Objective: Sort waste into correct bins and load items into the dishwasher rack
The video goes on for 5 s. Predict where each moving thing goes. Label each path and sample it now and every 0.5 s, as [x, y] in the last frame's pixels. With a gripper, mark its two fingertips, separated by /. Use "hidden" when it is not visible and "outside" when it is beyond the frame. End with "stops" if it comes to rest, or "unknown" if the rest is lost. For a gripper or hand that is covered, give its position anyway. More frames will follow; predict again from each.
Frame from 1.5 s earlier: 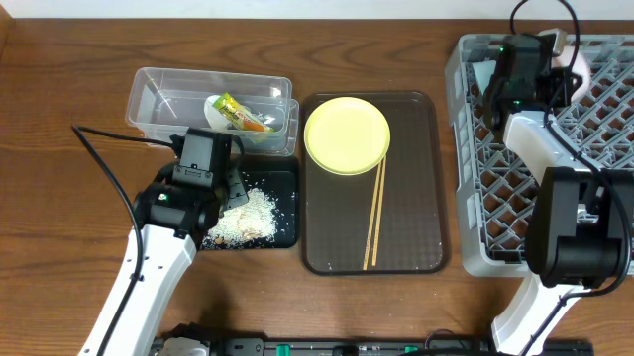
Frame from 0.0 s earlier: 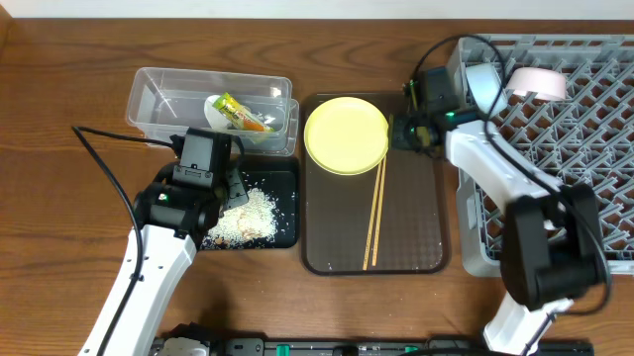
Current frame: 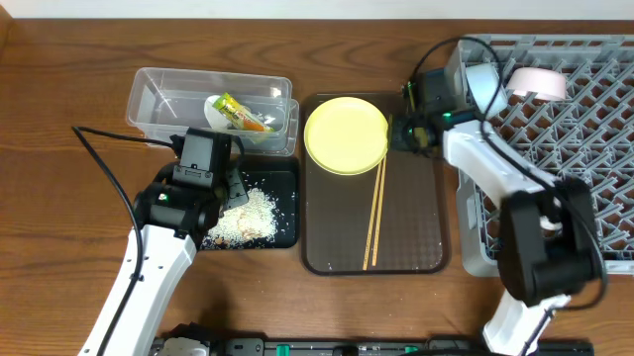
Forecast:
yellow plate: [347, 135] [366, 119] [384, 102] [505, 99] [555, 139] [525, 145] stops
wooden chopstick: [379, 210] [379, 210] [379, 210] [379, 210] [379, 210] [379, 210] [379, 210] [379, 210] [387, 210] [411, 192] [440, 144]
robot's right gripper: [389, 134]/[408, 136] [383, 137]/[383, 137] [437, 97]/[437, 97] [589, 95]/[589, 95] [602, 126]/[602, 126] [536, 116]/[573, 118] [421, 136]/[452, 134] [378, 212]/[400, 211] [384, 215]/[399, 215] [400, 216]/[400, 216] [430, 156]/[430, 156]

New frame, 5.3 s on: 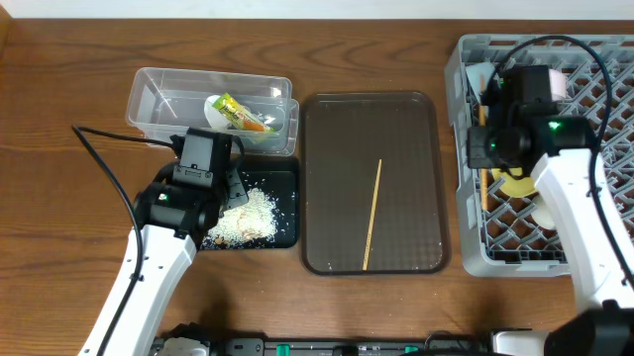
wooden chopstick: [372, 215] [372, 215] [372, 215] [374, 214] [379, 213] [444, 156] [501, 167] [483, 191] stops
robot's left gripper: [207, 188]/[232, 181] [207, 188]/[232, 181] [207, 188]/[232, 181] [207, 188]/[232, 181] [207, 188]/[232, 181] [207, 188]/[232, 181] [204, 189]/[235, 180] [201, 186]/[238, 175] [201, 176]/[241, 172] [185, 211]/[231, 208] [170, 226]/[223, 224]
robot's right gripper: [481, 149]/[481, 149] [482, 165]/[495, 165] [442, 134]/[463, 133] [367, 189]/[386, 185] [373, 208]/[375, 208] [449, 142]/[449, 142] [501, 155]/[501, 155] [484, 143]/[504, 146] [445, 119]/[472, 119] [450, 163]/[481, 165] [466, 202]/[521, 206]

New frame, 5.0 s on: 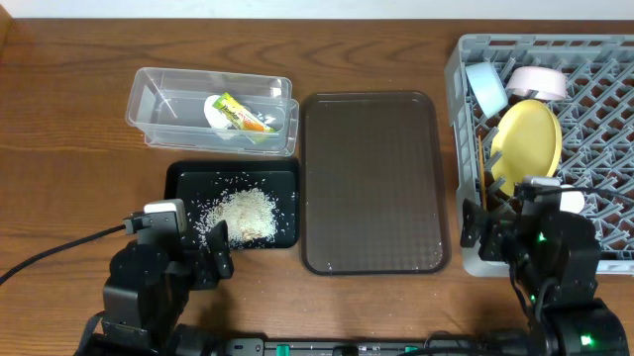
robot's left gripper: [170, 226]/[223, 224] [170, 227]/[223, 224] [170, 227]/[223, 225] [171, 227]/[224, 225] [171, 227]/[224, 225] [171, 227]/[224, 225] [166, 227]/[219, 223] [172, 204]/[221, 201] stops
robot's right gripper: [466, 202]/[521, 206] [465, 225]/[519, 229] [473, 203]/[529, 205] [465, 199]/[520, 197] [458, 204]/[512, 201] stops

